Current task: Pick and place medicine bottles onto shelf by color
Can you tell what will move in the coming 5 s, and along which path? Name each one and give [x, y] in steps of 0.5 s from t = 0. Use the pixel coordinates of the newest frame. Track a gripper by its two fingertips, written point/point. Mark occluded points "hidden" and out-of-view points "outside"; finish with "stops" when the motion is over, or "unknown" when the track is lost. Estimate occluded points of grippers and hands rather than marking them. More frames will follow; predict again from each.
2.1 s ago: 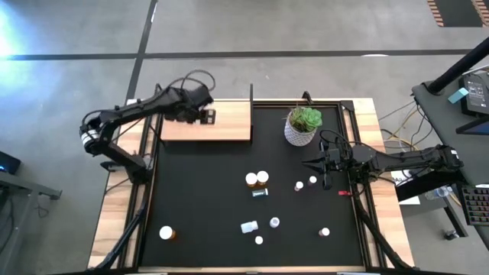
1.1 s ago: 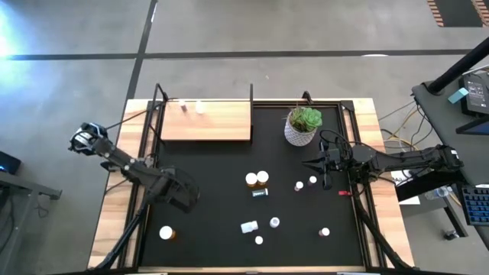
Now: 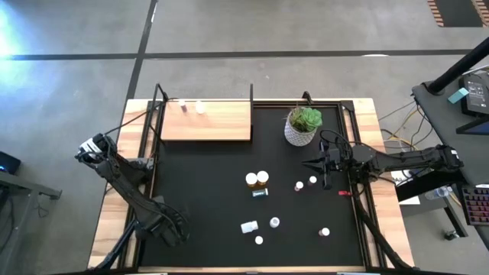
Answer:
left gripper: [183, 222]/[157, 241] [180, 227]/[161, 240] [177, 228]/[163, 239] [180, 209]/[170, 219] [187, 176]/[181, 188] [195, 145]/[191, 158] [205, 124]/[200, 136] [215, 103]/[209, 114] stops

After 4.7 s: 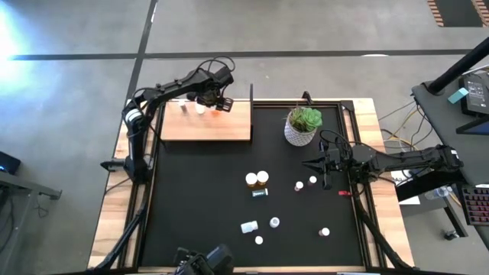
left gripper: [219, 103]/[212, 112] [219, 103]/[212, 112] [220, 101]/[210, 110] [220, 94]/[208, 107] [208, 94]/[200, 110] [192, 103]/[188, 124] [186, 113]/[189, 130] [188, 116]/[200, 124] [187, 119]/[197, 130] stops

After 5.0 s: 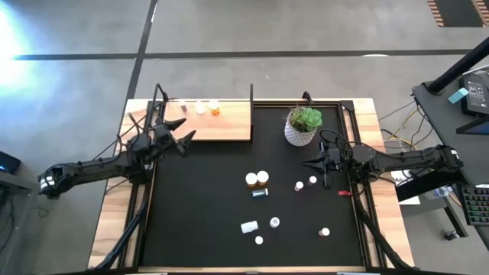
left gripper: [186, 119]/[196, 130] [189, 121]/[198, 132] [191, 123]/[200, 134] [188, 120]/[198, 132] [178, 114]/[187, 125] [166, 110]/[175, 121] stops
right gripper: [301, 162]/[302, 164] [304, 157]/[304, 159] [306, 152]/[306, 154] [305, 149]/[305, 151] [296, 148]/[296, 151] [279, 153]/[279, 155] [264, 157]/[264, 159] [258, 157]/[258, 159] stops

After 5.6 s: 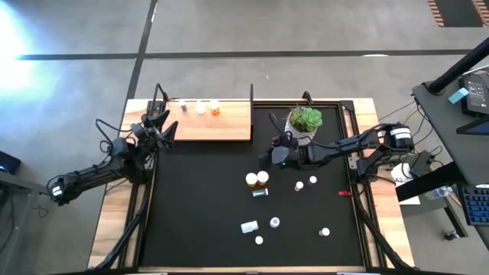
right gripper: [259, 156]/[259, 159] [267, 152]/[268, 162] [274, 148]/[276, 164] [289, 150]/[293, 172] [294, 162]/[302, 186] [294, 171]/[304, 195] [293, 175]/[303, 198] [295, 179]/[301, 195] [296, 182]/[300, 192] [296, 182]/[300, 190] [291, 175]/[295, 183]

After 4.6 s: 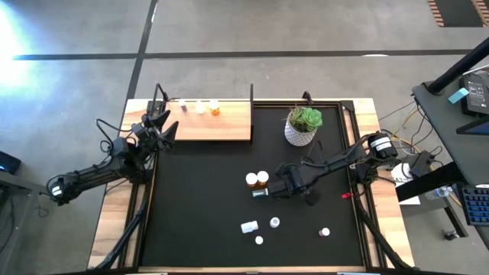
right gripper: [296, 182]/[300, 190] [290, 173]/[294, 182] [284, 167]/[289, 175] [261, 156]/[263, 164] [245, 129]/[245, 137] [242, 119]/[241, 126] [242, 117]/[240, 125] [236, 125]/[235, 132] [233, 128]/[233, 136] stops

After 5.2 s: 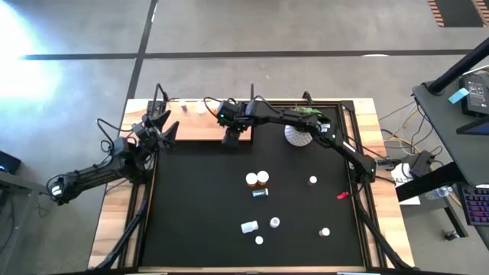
right gripper: [232, 128]/[231, 135] [232, 128]/[231, 135] [232, 128]/[231, 135] [232, 128]/[231, 135] [234, 123]/[230, 138] [241, 114]/[235, 133] [253, 103]/[246, 122] [260, 94]/[255, 113] [267, 94]/[263, 113] [276, 107]/[274, 126] [280, 117]/[279, 135]

